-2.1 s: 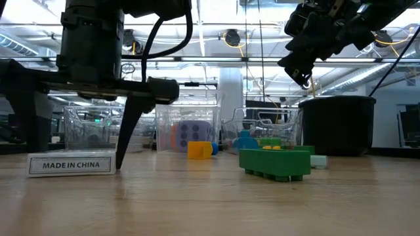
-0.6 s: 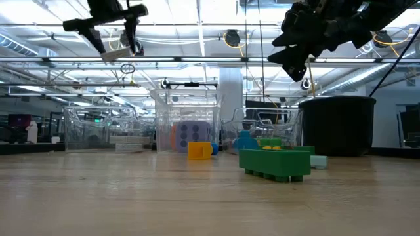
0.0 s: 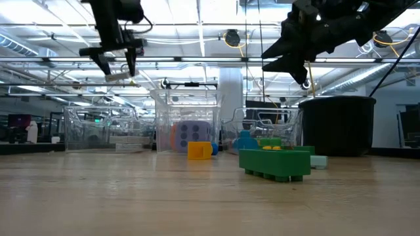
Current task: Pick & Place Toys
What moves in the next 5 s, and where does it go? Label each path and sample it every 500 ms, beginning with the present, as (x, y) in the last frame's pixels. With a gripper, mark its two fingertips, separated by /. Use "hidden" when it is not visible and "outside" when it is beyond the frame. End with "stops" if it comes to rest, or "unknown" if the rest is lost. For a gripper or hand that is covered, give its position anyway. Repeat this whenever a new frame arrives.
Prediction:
white card box: (118, 77) (123, 100) (125, 114) (127, 119) (127, 121) (127, 125) (127, 128) (127, 131) stops
robot's left gripper: (114, 80)/(134, 76) (121, 103)/(139, 102) (121, 118)/(139, 118) (120, 125)/(138, 126) (118, 126)/(138, 126) (119, 126)/(137, 126) (118, 126)/(141, 125) (130, 82)/(149, 74) outside outside outside
robot's right gripper: (262, 57)/(263, 68) (261, 57)/(263, 68) (262, 57)/(263, 69) (265, 66)/(268, 78) (267, 70)/(269, 82) (266, 69)/(268, 81) (266, 69)/(268, 81) (266, 68)/(268, 80) (267, 64)/(269, 78) (286, 17)/(282, 39) (335, 19)/(328, 42)

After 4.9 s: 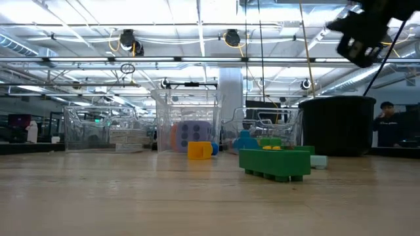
small green building block: (303, 153) (303, 153) (303, 153) (303, 153) (302, 152) (297, 146) (288, 126) (263, 44) (249, 4) (242, 0) (241, 1)
robot's left gripper: outside outside outside outside outside outside outside (199, 1)/outside outside outside outside
robot's right gripper: outside/(329, 27) (312, 97)/(315, 104) (305, 118)/(310, 120) (303, 131)/(310, 130) (304, 154)/(312, 151) (295, 147)/(299, 147) (278, 118)/(283, 123) (256, 16)/(256, 29) outside/(248, 5) outside/(241, 1) outside/(240, 3)

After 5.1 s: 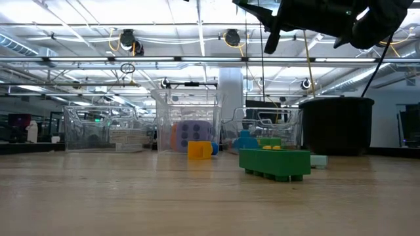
small green building block: (240, 1) hidden hidden hidden hidden hidden hidden hidden hidden (249, 64) (255, 100)
robot's left gripper: outside outside outside outside (246, 2)/outside outside outside outside (236, 18)/(240, 12) (257, 64)/(261, 60) (262, 100)/(267, 96)
robot's right gripper: outside/(240, 4) outside/(241, 0) outside outside outside outside/(236, 1) outside/(235, 2) outside/(243, 1) outside outside outside

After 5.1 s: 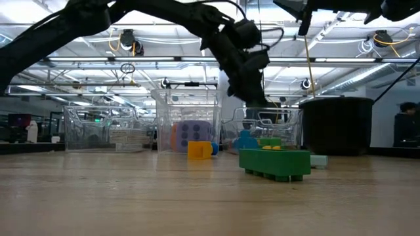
small green building block: (257, 107) (257, 127) (257, 147) stops
robot's left gripper: (262, 106)/(267, 102) (261, 114)/(266, 111) (260, 112)/(268, 108) (253, 45)/(259, 38) outside (214, 1)/outside outside outside outside outside outside
robot's right gripper: outside/(273, 0) outside/(272, 4) outside/(272, 4) outside/(272, 4) outside/(271, 9) outside/(269, 22) (308, 30)/(296, 57) (283, 111)/(285, 120) (299, 139)/(302, 142) (300, 140)/(302, 142) (294, 143)/(297, 144)

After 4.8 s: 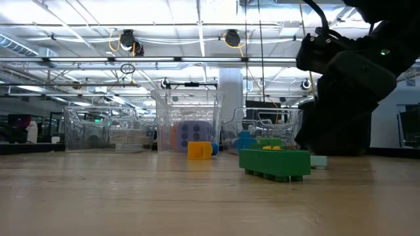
pale mint building block: (311, 161) (311, 161) (312, 162) (303, 151) (261, 87) hidden hidden hidden hidden hidden hidden
robot's right gripper: (297, 143)/(299, 144) (290, 143)/(292, 145) (294, 168)/(298, 167) (294, 164)/(296, 165) (235, 24)/(237, 41) outside outside outside outside outside outside

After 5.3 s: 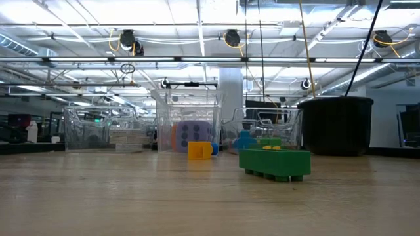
robot's right gripper: outside outside outside outside outside outside outside outside (243, 54)/(248, 56) (250, 102)/(255, 104) (246, 127)/(250, 128)

